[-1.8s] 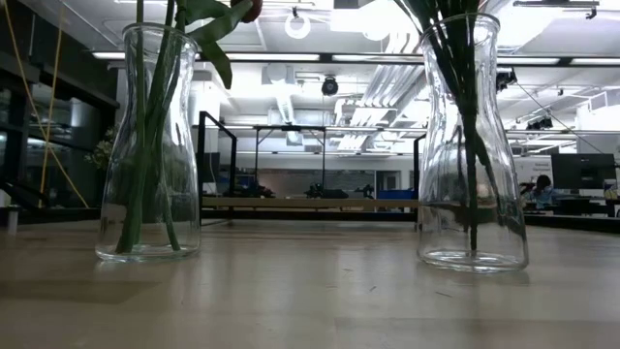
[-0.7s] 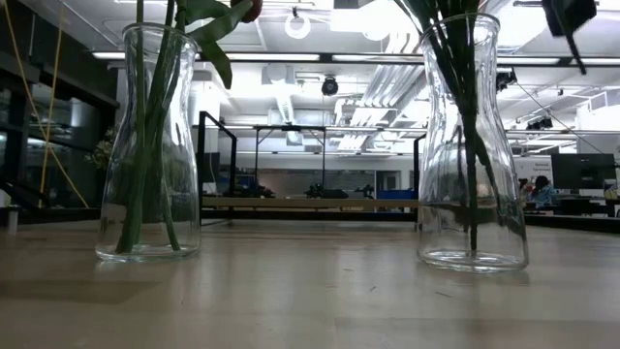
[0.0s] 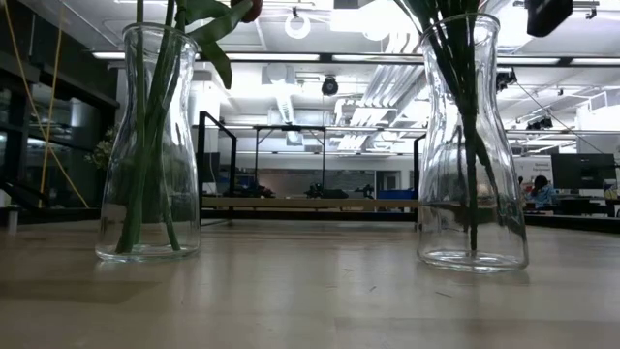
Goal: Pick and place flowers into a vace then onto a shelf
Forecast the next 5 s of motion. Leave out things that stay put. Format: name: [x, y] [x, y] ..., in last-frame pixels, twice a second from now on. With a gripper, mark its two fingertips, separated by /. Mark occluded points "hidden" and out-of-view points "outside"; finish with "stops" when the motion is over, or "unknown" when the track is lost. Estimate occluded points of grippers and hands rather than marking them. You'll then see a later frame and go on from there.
clear glass vase with mixed flowers: [469, 145] [469, 145] [469, 145] [469, 145] [470, 145] [474, 144] [479, 144] [503, 141] [522, 137] [530, 136] [536, 135]
artificial flower with green stem: [466, 63] [466, 63] [466, 63] [466, 63] [468, 63] [472, 62] [477, 60] [499, 55] [518, 50] [531, 45] [544, 42]

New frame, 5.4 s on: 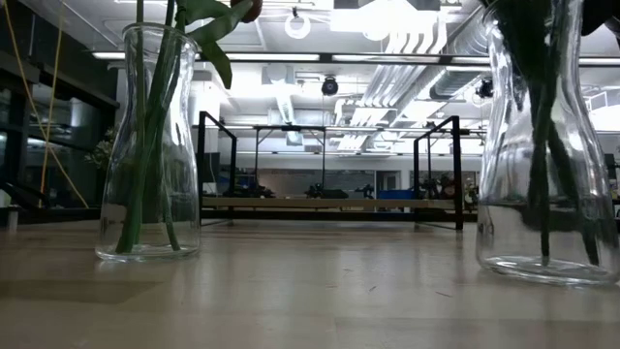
artificial flower with green stem: [554, 39] [554, 37] [554, 33] [556, 25] [551, 16] [554, 15] [558, 14] stops

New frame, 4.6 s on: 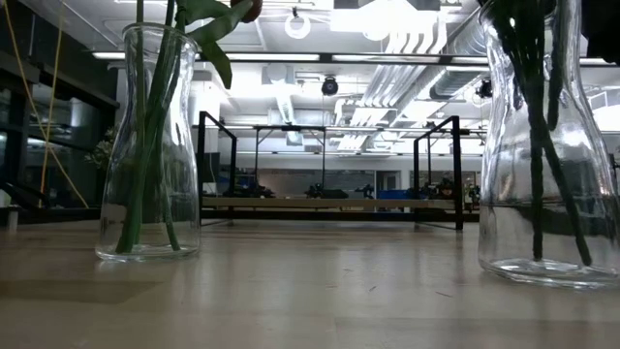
artificial flower with green stem: [562, 5] [560, 11] [558, 20] [554, 36] [552, 44] [552, 44] [550, 44] [549, 47] stops

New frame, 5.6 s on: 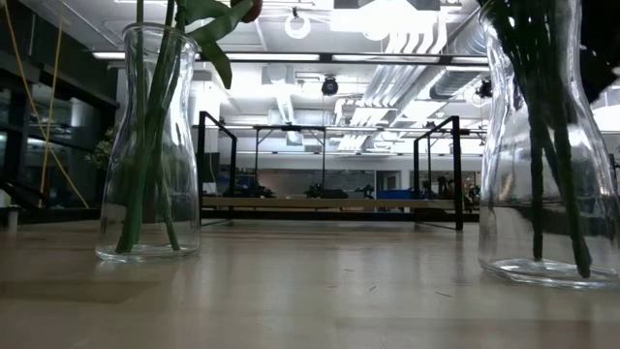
robot's right gripper: outside/[574, 61] outside outside outside outside outside outside outside outside outside outside/[582, 124]

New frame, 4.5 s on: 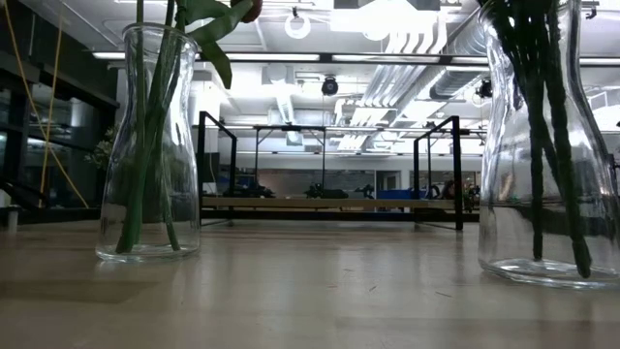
clear glass vase with mixed flowers: [542, 133] [542, 133] [542, 133] [542, 133] [542, 133] [542, 133] [538, 134] [534, 135] [532, 136] [517, 139] [494, 113]
artificial flower with green stem: [547, 48] [547, 48] [547, 48] [547, 48] [546, 48] [546, 48] [539, 49] [534, 50] [531, 50] [514, 55] [493, 46]
robot's right gripper: outside outside/[582, 124] outside/[573, 111] outside/[576, 120] outside/[584, 121] outside/[547, 119] [555, 73]/[491, 129] [531, 56]/[476, 127] [530, 55]/[476, 128] [511, 62]/[466, 129] [492, 42]/[463, 84]

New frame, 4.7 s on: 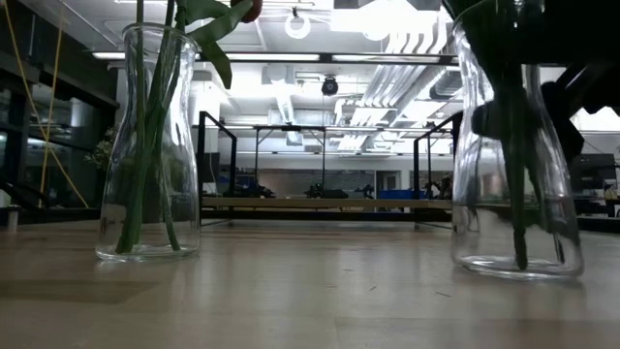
clear glass vase with mixed flowers: [511, 141] [483, 95] [456, 50] [428, 5] [419, 24] [404, 40] [373, 65] [379, 92] [391, 114] [388, 119] [385, 122]
artificial flower with green stem: [508, 57] [484, 39] [460, 21] [436, 3] [426, 6] [410, 12] [374, 30] [381, 56] [396, 80] [393, 86] [389, 89]
robot's right gripper: [500, 54]/[459, 116] [489, 41]/[462, 82] outside/[433, 23] outside outside/[427, 5] [400, 23]/[409, 36] [351, 34]/[362, 41] [376, 91]/[387, 98] [378, 97]/[389, 104] [373, 108]/[385, 114] [372, 112]/[384, 117]

